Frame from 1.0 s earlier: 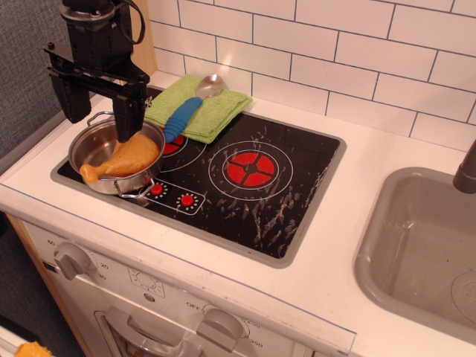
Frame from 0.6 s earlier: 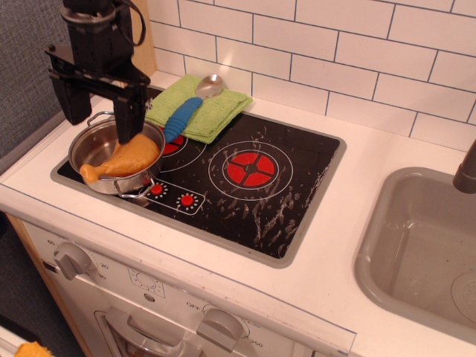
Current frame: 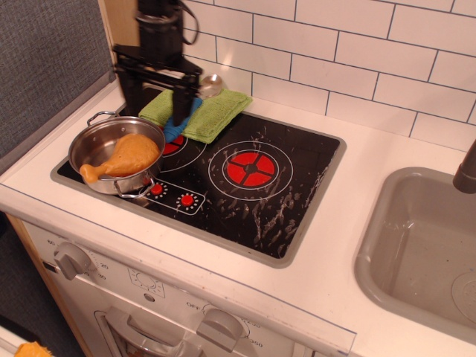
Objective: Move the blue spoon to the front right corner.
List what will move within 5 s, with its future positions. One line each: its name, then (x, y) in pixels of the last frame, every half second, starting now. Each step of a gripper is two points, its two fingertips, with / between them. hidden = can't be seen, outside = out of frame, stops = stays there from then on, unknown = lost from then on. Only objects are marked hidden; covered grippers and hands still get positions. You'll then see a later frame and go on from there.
blue-handled spoon: (190, 109) (190, 109) (190, 109) (190, 109) (190, 109) (193, 105) (210, 100) (231, 158) (261, 199) (267, 217) (266, 228)
black robot gripper: (135, 114)/(179, 124) (153, 107)/(195, 120) (157, 103)/(198, 117) (163, 111)/(195, 122) (170, 115)/(188, 120) (173, 112)/(191, 117) (190, 106)/(209, 112) (206, 165)/(226, 174) (234, 206)/(257, 218) (233, 223)/(267, 239) (221, 229)/(271, 252)

